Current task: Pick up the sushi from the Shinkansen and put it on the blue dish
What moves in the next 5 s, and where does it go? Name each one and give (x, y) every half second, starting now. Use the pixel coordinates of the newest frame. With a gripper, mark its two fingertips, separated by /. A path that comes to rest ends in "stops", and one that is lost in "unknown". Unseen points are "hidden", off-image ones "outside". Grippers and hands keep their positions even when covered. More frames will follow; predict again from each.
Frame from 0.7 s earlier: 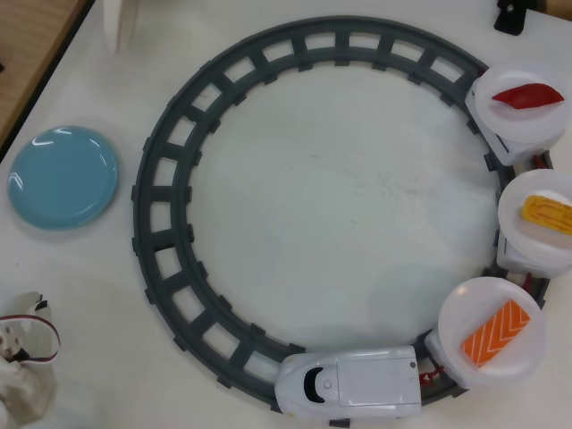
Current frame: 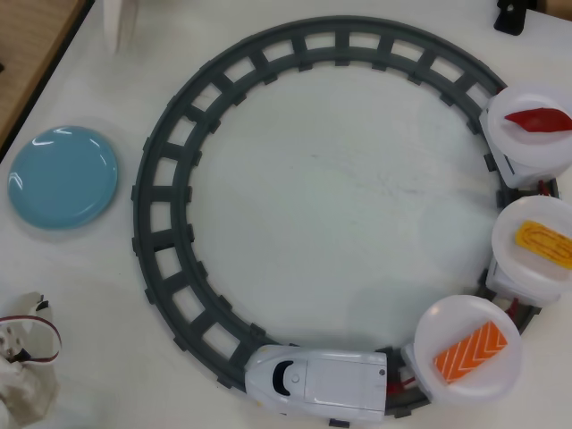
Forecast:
orange salmon sushi: (471, 352) (449, 362) (426, 371) (404, 380) (379, 383) (354, 385) (330, 384) (305, 381) (282, 375) (262, 366) (246, 354)
white toy Shinkansen engine: (316, 383) (296, 377) (276, 371) (256, 363) (238, 352) (221, 340) (206, 325) (193, 310) (181, 291) (173, 272) (167, 254)
yellow egg sushi: (548, 245) (539, 264) (530, 284) (520, 303) (505, 320) (488, 337) (469, 351) (448, 361) (426, 371) (403, 378) (379, 382)
red tuna sushi: (542, 121) (546, 140) (551, 160) (554, 180) (554, 201) (552, 223) (548, 245) (542, 266) (533, 286) (521, 305) (507, 322)
train car with white plate: (467, 350) (446, 360) (425, 369) (404, 377) (380, 381) (356, 382) (332, 382) (309, 379) (287, 374) (267, 366) (248, 357)
train car with white plate: (540, 249) (532, 268) (524, 287) (515, 305) (501, 321) (484, 336) (467, 349) (448, 360) (426, 369) (405, 376) (382, 380)
train car with white plate: (532, 135) (537, 153) (543, 171) (547, 189) (548, 208) (546, 229) (541, 249) (535, 268) (526, 286) (516, 304) (502, 321)
white robot gripper: (37, 294)/(45, 301) (64, 281)/(70, 295) (92, 267)/(96, 289) (122, 259)/(122, 289) (158, 293)/(157, 331) (183, 321)/(177, 365) (200, 327)/(188, 373) (218, 327)/(203, 368) (232, 335)/(215, 372) (237, 339)/(221, 369) (233, 337)/(223, 360)

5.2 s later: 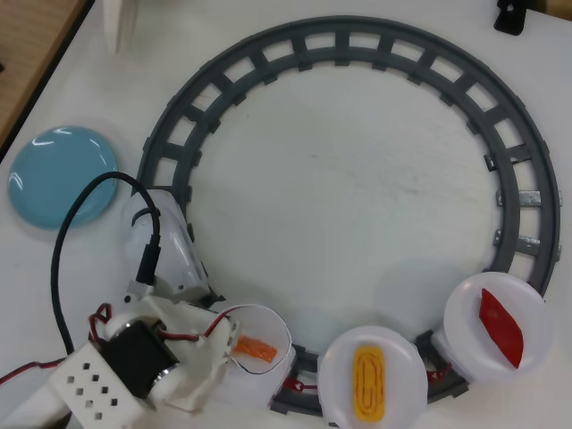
orange salmon sushi: (241, 348) (215, 316) (149, 261) (57, 200) (65, 184) (55, 173) (55, 175) stops
white toy Shinkansen engine: (164, 247) (159, 229) (155, 211) (153, 193) (153, 175) (157, 158) (165, 142) (172, 126) (181, 111) (193, 97) (205, 84)
yellow egg sushi: (369, 383) (345, 383) (320, 382) (296, 377) (273, 369) (250, 360) (231, 346) (211, 333) (194, 317) (181, 299) (167, 280)
red tuna sushi: (501, 328) (484, 342) (464, 356) (442, 367) (419, 376) (395, 383) (369, 384) (343, 385) (318, 383) (294, 377) (270, 370)
train car with white plate: (240, 354) (221, 341) (204, 328) (189, 311) (175, 294) (165, 276) (158, 257) (152, 237) (148, 217) (148, 197) (148, 177)
train car with white plate: (373, 381) (349, 381) (325, 380) (302, 376) (279, 370) (258, 362) (239, 350) (220, 339) (203, 325) (189, 307) (175, 289)
train car with white plate: (496, 327) (480, 339) (462, 352) (441, 364) (418, 372) (396, 378) (371, 379) (346, 381) (322, 379) (299, 374) (276, 368)
white robot gripper: (231, 335)/(223, 355) (201, 302)/(197, 324) (135, 249)/(137, 273) (42, 194)/(49, 220) (48, 176)/(55, 199) (41, 164)/(44, 186) (32, 147)/(41, 180) (23, 130)/(38, 175) (18, 140)/(36, 188) (17, 191)/(35, 229) (16, 241)/(35, 270)

